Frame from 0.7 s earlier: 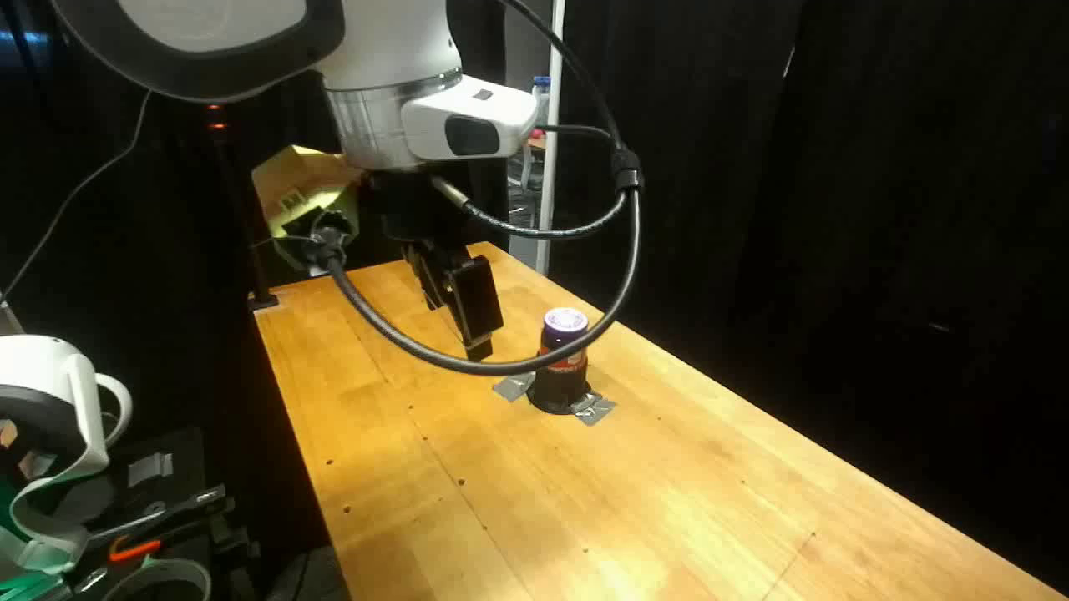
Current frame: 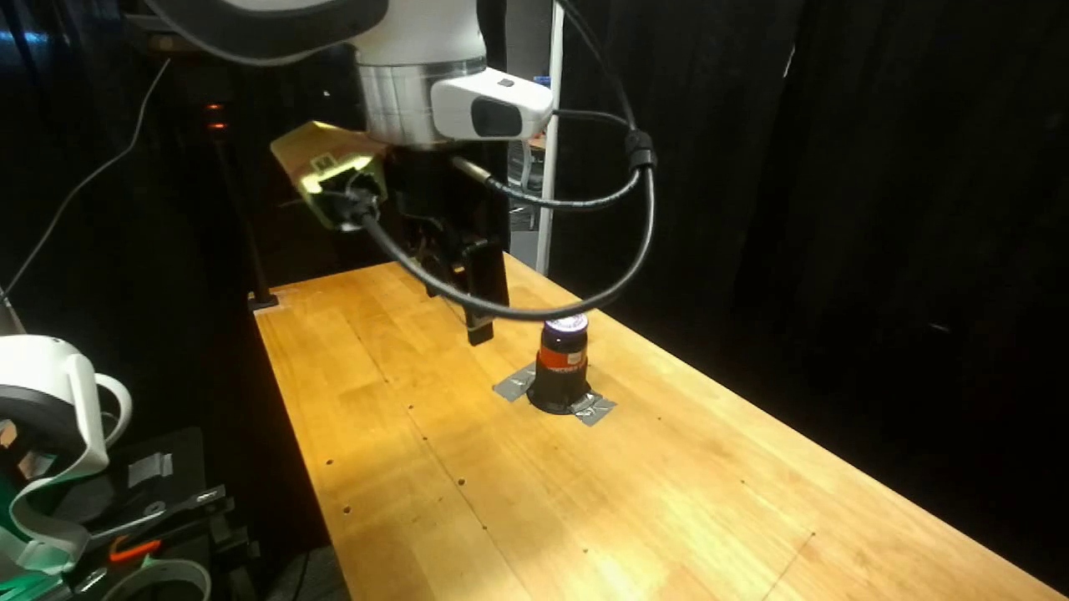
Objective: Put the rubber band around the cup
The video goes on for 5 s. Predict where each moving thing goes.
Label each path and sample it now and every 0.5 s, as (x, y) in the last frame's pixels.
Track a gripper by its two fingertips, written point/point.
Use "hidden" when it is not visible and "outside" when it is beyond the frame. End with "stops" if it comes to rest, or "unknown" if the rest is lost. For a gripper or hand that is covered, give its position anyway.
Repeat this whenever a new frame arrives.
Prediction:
thin rubber band: (456, 309) (503, 282) (545, 274) (579, 296) (588, 312) (580, 325) (574, 331) (568, 336) (561, 338) stops
gripper: (482, 340)/(441, 296) (508, 291)/(464, 260) (577, 293)/(536, 270) (607, 315)/(567, 292) (609, 334)/(570, 308) (596, 351)/(558, 320) (588, 358)/(553, 324) (582, 362)/(548, 327) (578, 364)/(544, 330) (563, 370)/(530, 334) (557, 369)/(536, 342)

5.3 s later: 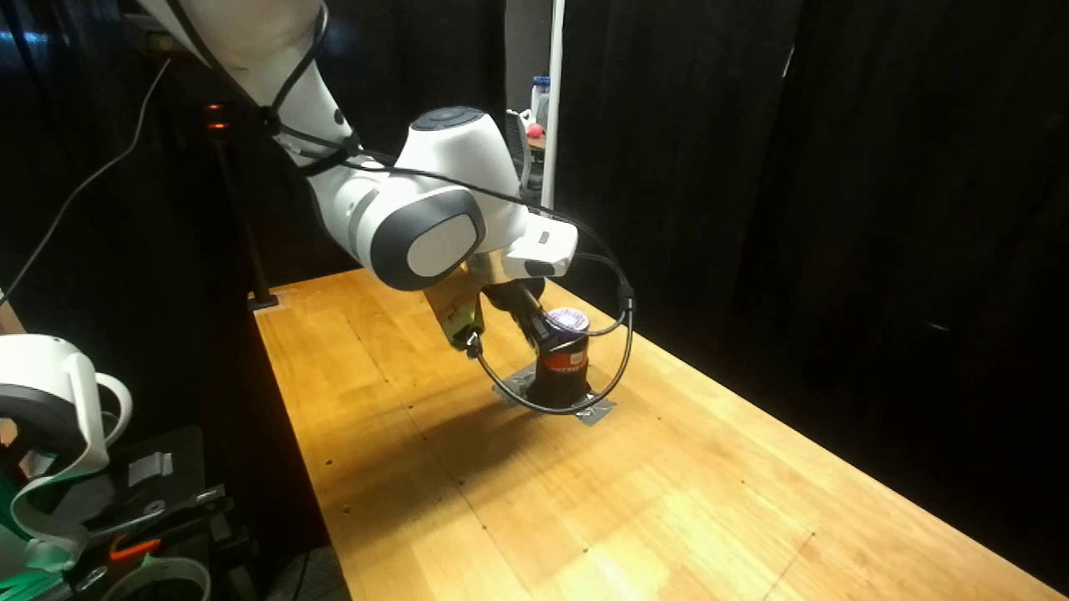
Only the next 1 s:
gripper: (546, 357)/(537, 344) (574, 346)/(571, 342) (547, 306)/(544, 303)

